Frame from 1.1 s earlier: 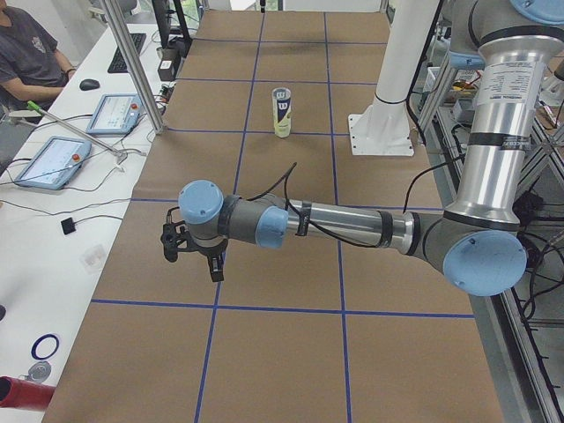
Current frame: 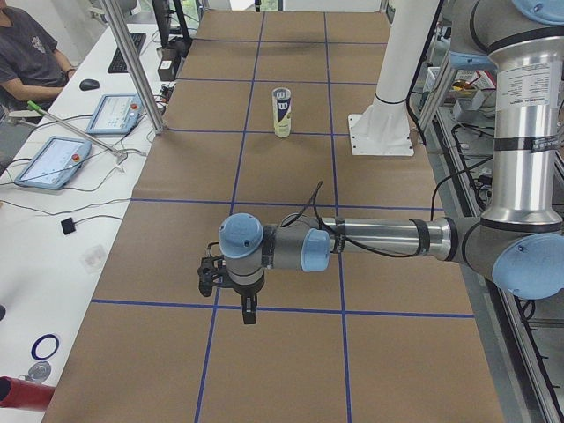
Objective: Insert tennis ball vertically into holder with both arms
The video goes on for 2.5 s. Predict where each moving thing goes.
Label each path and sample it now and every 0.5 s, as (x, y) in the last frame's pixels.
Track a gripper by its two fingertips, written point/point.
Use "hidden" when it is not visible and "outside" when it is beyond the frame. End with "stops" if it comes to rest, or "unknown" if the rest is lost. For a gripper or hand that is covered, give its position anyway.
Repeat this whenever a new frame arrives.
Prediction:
robot's left gripper: (250, 317)/(251, 285) (265, 313)/(263, 281) (266, 305)/(266, 272) (259, 298)/(260, 266) (250, 300)/(255, 270) (250, 298)/(255, 269)

